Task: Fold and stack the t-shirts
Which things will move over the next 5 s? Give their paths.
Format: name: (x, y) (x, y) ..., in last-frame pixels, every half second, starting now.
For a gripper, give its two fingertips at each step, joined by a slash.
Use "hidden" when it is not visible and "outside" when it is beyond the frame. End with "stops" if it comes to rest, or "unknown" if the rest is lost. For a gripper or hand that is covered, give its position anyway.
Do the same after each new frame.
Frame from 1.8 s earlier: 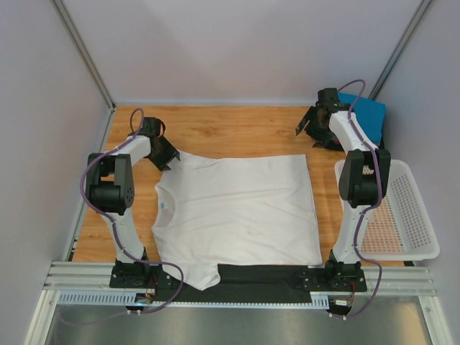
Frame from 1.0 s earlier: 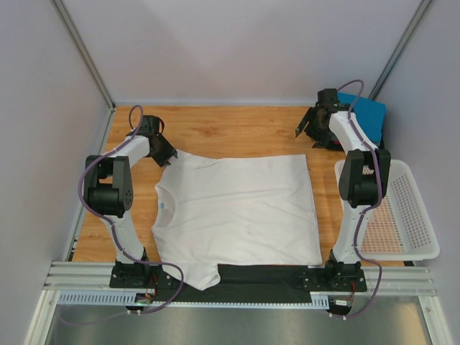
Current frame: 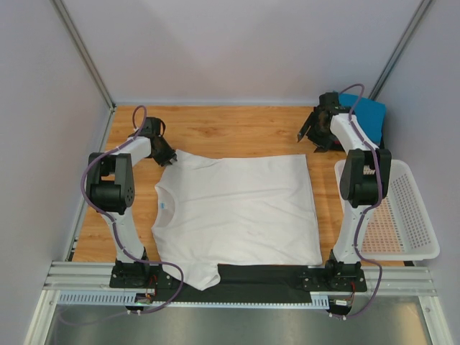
white t-shirt: (234, 213) (234, 213) (234, 213) (234, 213) (234, 212) (232, 207) (227, 192) (222, 181) (224, 184) (224, 187) (224, 192)
robot's left gripper: (172, 163)/(176, 160) (174, 162)/(174, 162) (176, 146)/(176, 146) (177, 145)/(177, 145) (176, 144)/(176, 144) (176, 140)/(176, 140) (172, 118)/(172, 118) (176, 111)/(176, 111) (171, 120)/(171, 120) (169, 131)/(169, 131) (169, 154)/(169, 154)
robot's right gripper: (300, 142)/(315, 151) (301, 146)/(314, 154) (301, 145)/(313, 153) (303, 148)/(312, 154) (301, 153)/(309, 157) (302, 157)/(306, 160) (304, 150)/(304, 150) (300, 137)/(300, 137) (301, 138)/(301, 138) (302, 142)/(302, 142) (303, 149)/(303, 149)

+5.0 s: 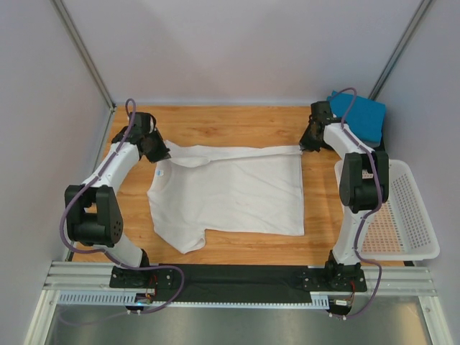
white t-shirt: (224, 192) (224, 194) (224, 195) (224, 195) (224, 195) (224, 195) (224, 195) (224, 195) (224, 193) (224, 180) (226, 169)
robot's left gripper: (169, 156)/(169, 156) (168, 163)/(168, 163) (164, 165)/(164, 165) (165, 168)/(165, 168) (155, 153)/(169, 146) (172, 151)/(177, 148) (172, 160)/(176, 158) (172, 163)/(173, 162) (172, 163)/(173, 162) (175, 147)/(175, 147) (175, 138)/(178, 136)
robot's right gripper: (303, 149)/(303, 149) (304, 156)/(304, 156) (304, 161)/(304, 161) (301, 167)/(303, 169) (297, 150)/(306, 154) (297, 164)/(298, 164) (296, 172)/(296, 172) (295, 156)/(295, 156) (288, 162)/(288, 162) (286, 147)/(286, 147) (282, 127)/(284, 128)

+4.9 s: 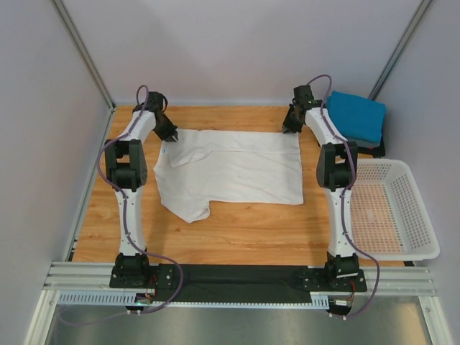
white t-shirt: (226, 169) (226, 169) (226, 169) (226, 169) (226, 169) (226, 169) (227, 165) (228, 159) (230, 155) stops
robot's left gripper: (176, 140)/(178, 139) (154, 129)/(165, 120) (171, 216)/(180, 206) (170, 215)/(176, 208) (171, 212)/(174, 208) (171, 209)/(171, 209) (168, 189)/(168, 189) (169, 167)/(169, 167) (173, 152)/(173, 152) (176, 143)/(176, 143) (177, 144)/(177, 144)
robot's right gripper: (284, 132)/(284, 132) (281, 106)/(298, 113) (293, 179)/(308, 188) (295, 192)/(306, 200) (298, 199)/(306, 205) (302, 203)/(302, 203) (302, 192)/(302, 192) (301, 172)/(301, 172) (303, 161)/(303, 161) stops

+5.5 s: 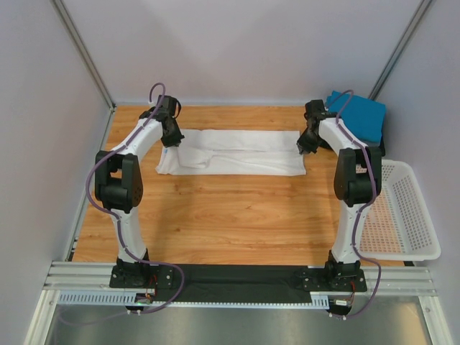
robot's left gripper: (177, 145)/(177, 145) (177, 144)/(177, 144) (174, 142)/(183, 138) (175, 159)/(189, 149) (179, 164)/(191, 155) (182, 165)/(191, 157) (187, 147)/(188, 146) (185, 143)/(192, 134) (180, 131)/(194, 117) (191, 143)/(204, 129) (190, 146)/(202, 131)
robot's right gripper: (303, 153)/(303, 153) (302, 150)/(302, 150) (296, 144)/(306, 150) (287, 142)/(297, 148) (248, 140)/(257, 143) (249, 145)/(258, 147) (267, 139)/(276, 142) (270, 141)/(279, 144) (272, 141)/(281, 144) (274, 146)/(283, 149) (287, 155)/(292, 157)

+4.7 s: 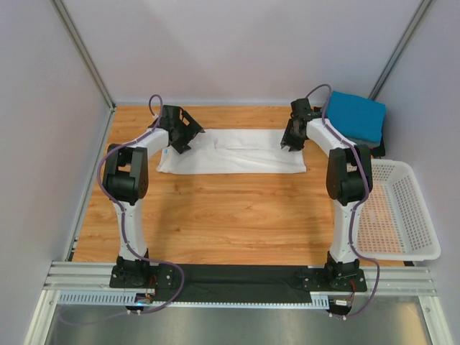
white t-shirt: (231, 152) (232, 151) (233, 150) (234, 149) (234, 149) (234, 151) (233, 157) (240, 171) (241, 178) stops
robot's left gripper: (191, 147)/(203, 132) (192, 143)/(202, 127) (186, 133)/(194, 116) (164, 129)/(173, 111) (191, 127)/(205, 110) (191, 158)/(202, 141) (186, 150)/(197, 134) (203, 130)/(219, 121) (214, 127)/(232, 124) (199, 134)/(218, 127) (203, 158)/(221, 151)
robot's right gripper: (283, 148)/(289, 150) (288, 156)/(293, 157) (290, 155)/(295, 157) (290, 151)/(294, 152) (278, 122)/(283, 122) (278, 145)/(283, 145) (281, 165)/(285, 166) (256, 204)/(260, 203) (250, 205)/(256, 204) (244, 213)/(250, 212) (247, 227)/(253, 225)

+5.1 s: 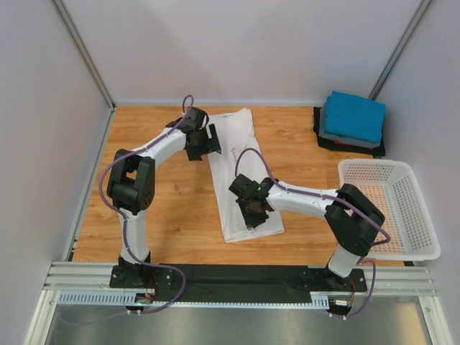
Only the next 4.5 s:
robot's left gripper: (203, 159)/(221, 153) (205, 159)/(222, 152) (204, 158)/(221, 151) (206, 152)/(223, 144) (215, 138)/(231, 129) (217, 139)/(233, 131) (223, 135)/(238, 127) (195, 115)/(212, 106) (194, 226)/(210, 218) (195, 245)/(208, 237)
robot's right gripper: (249, 228)/(252, 227) (252, 227)/(252, 227) (258, 234)/(258, 234) (246, 223)/(261, 219) (253, 220)/(265, 217) (239, 228)/(250, 227) (231, 225)/(243, 222) (247, 180)/(268, 183) (268, 234)/(282, 239) (263, 245)/(273, 249)

